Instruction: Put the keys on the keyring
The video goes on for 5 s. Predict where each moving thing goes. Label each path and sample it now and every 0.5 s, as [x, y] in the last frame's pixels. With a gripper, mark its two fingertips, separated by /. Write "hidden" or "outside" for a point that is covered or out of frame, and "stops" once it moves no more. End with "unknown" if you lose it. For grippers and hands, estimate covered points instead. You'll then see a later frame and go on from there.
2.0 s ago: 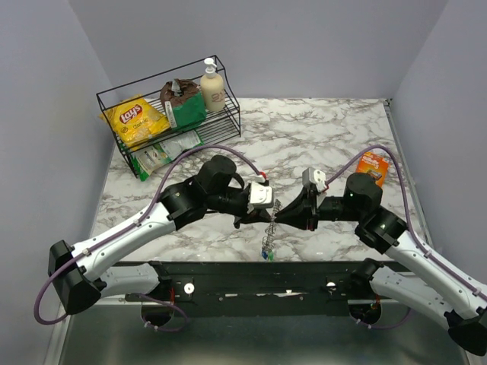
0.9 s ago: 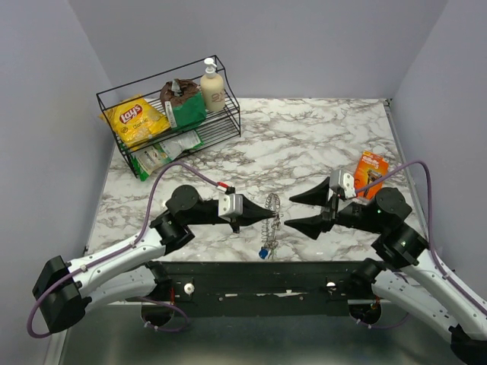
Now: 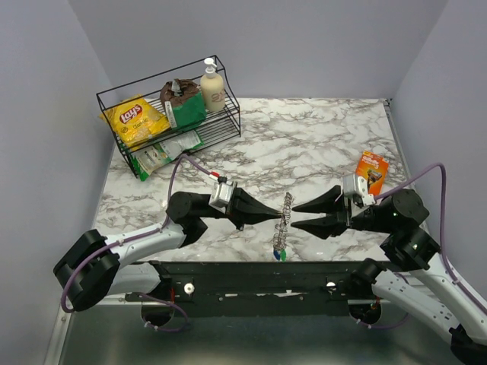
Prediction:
robot's right gripper: [291, 222]/[292, 208] [289, 217]/[289, 210] [288, 215]/[288, 215] [284, 215]/[284, 215] [291, 225]/[291, 211] [290, 220]/[291, 210] [290, 216]/[290, 210] [284, 216]/[284, 211] [283, 218]/[283, 211] [282, 215]/[281, 211] [281, 212]/[281, 212]

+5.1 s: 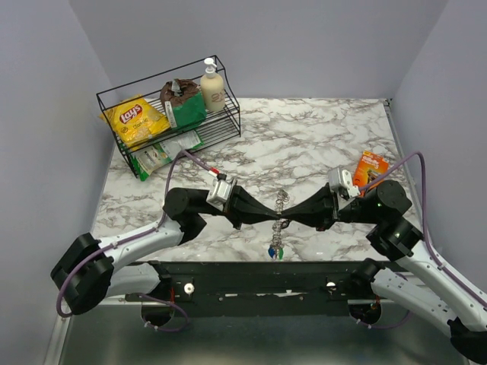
key with blue tag: [272, 252] [270, 257] [265, 256] [269, 254] [266, 254] [266, 254] [262, 251] [270, 247] [271, 245] [268, 243] [263, 241]
key with green tag: [281, 253] [278, 255] [273, 255] [275, 253] [274, 254] [272, 253] [269, 252] [277, 247] [279, 245] [276, 243] [270, 242]
key with black tag: [285, 224] [282, 225] [280, 226] [279, 224] [278, 224] [277, 223] [276, 221] [280, 214] stops
robot's left gripper: [280, 215]/[280, 215] [274, 185]/[273, 209] [276, 193]/[275, 205] [274, 206]/[273, 211] [276, 209]/[275, 215] [276, 215]/[276, 215] [275, 214]/[275, 214] [280, 206]/[280, 206] [280, 202]/[280, 202] stops
robot's right gripper: [281, 212]/[281, 212] [279, 216]/[279, 216] [277, 214]/[277, 214] [276, 213]/[276, 213] [276, 212]/[276, 212] [277, 213]/[277, 213] [285, 211]/[287, 200] [286, 212]/[288, 201] [287, 208]/[288, 203] stops

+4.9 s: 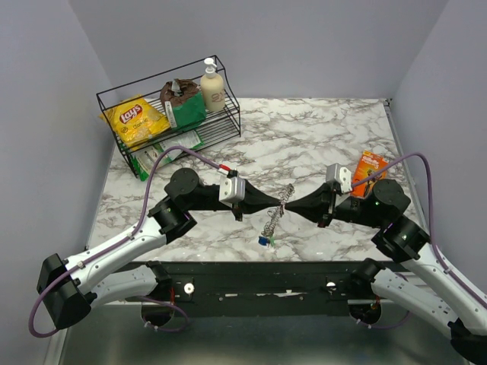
metal keyring disc with wire loops: [278, 209] [277, 211] [277, 211] [275, 212] [277, 213] [278, 215] [274, 215] [272, 218] [273, 221] stops
key with blue tag: [263, 241] [258, 240] [256, 240] [264, 245] [263, 246] [264, 247] [255, 243] [274, 254] [282, 253] [270, 252] [261, 251]
key with green tag: [271, 242] [265, 240] [263, 241] [271, 246] [272, 246] [272, 248] [263, 245] [280, 251] [288, 250] [277, 250] [266, 252]
robot's left gripper: [281, 202]/[281, 202] [281, 202]/[281, 202] [281, 203]/[281, 203] [281, 203]/[281, 203] [281, 204]/[281, 204] [281, 205]/[281, 205] [280, 196]/[280, 208] [274, 199]/[273, 212] [272, 208]/[272, 214] [274, 207]/[273, 215] [278, 214]/[278, 214]
robot's right gripper: [285, 204]/[285, 204] [283, 206]/[283, 206] [282, 209]/[283, 205] [292, 216]/[295, 202] [283, 210]/[284, 202] [282, 208]/[282, 208] [280, 209]/[280, 209] stops

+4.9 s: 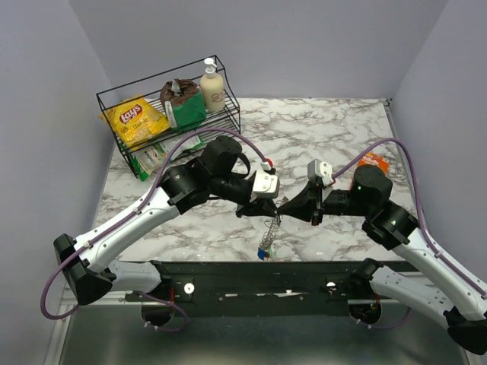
metal keyring disc with wire loops: [275, 221] [277, 220] [277, 214] [281, 212] [282, 212] [282, 213] [277, 215] [278, 214] [285, 206] [286, 189] [293, 166]
key with blue tag: [261, 254] [260, 242] [260, 239] [264, 240] [265, 241] [264, 243] [267, 248] [275, 250] [285, 241] [291, 216] hidden
key with green tag: [266, 255] [265, 243] [264, 242] [269, 243] [271, 244] [271, 246] [273, 247] [281, 247] [291, 238] hidden hidden
key with red tag: hidden hidden hidden hidden hidden hidden hidden [283, 251] hidden [288, 208] hidden
robot's left gripper: [277, 212]/[277, 215] [279, 212]/[279, 212] [279, 209]/[279, 209] [282, 205]/[282, 205] [283, 208]/[283, 208] [283, 208]/[283, 208] [283, 208]/[283, 208] [284, 207]/[284, 207] [285, 199]/[285, 199] [288, 178]/[288, 178] [293, 146]/[293, 146]
robot's right gripper: [277, 210]/[277, 210] [283, 207]/[283, 204] [288, 212]/[291, 198] [287, 214]/[289, 205] [286, 211]/[287, 206] [286, 209]/[286, 209] [285, 209]/[285, 209] [285, 220]/[288, 201] [290, 213]/[303, 186] [292, 207]/[307, 182] [292, 207]/[308, 183]

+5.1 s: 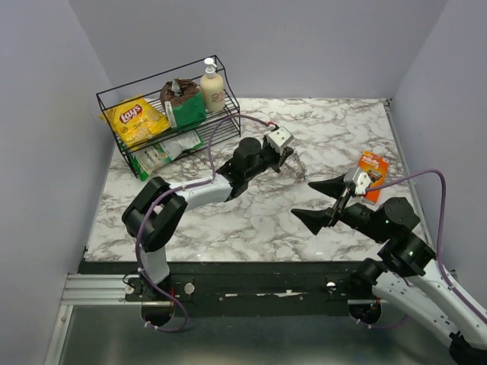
metal keyring disc with wire loops: [294, 163] [283, 176] [282, 188] [281, 194] stops
key with blue tag: hidden [301, 198] [295, 206] [295, 210] [296, 210] [296, 211] [296, 211] [296, 211] hidden hidden hidden
key with green tag: hidden [307, 186] [303, 206] [305, 208] [306, 209] [306, 210] [306, 210] hidden hidden [306, 210] [306, 210]
key with black tag: hidden [290, 179] [277, 193] [277, 199] stops
robot's left gripper: [293, 149]/[293, 149] [281, 179]/[281, 179] [272, 200]/[272, 200] [271, 208]/[273, 209] [255, 198]/[273, 211] [253, 178]/[269, 190] [231, 173]/[241, 173] [194, 158]/[215, 160] [183, 165]/[206, 166] [183, 167]/[205, 166] [183, 170]/[205, 168]
robot's right gripper: [292, 208]/[307, 183] [290, 214]/[303, 190] [288, 216]/[300, 193] [286, 218]/[298, 195] [285, 220]/[296, 197] [281, 219]/[292, 197] [281, 218]/[292, 197] [277, 218]/[289, 198] [275, 215]/[287, 196] [274, 213]/[287, 194] [274, 211]/[288, 193]

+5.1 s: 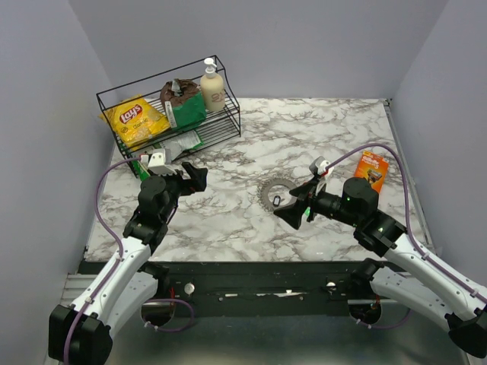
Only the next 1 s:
robot's right gripper: [274, 210]/[288, 192] [278, 198]/[297, 185] [291, 188]/[316, 185]

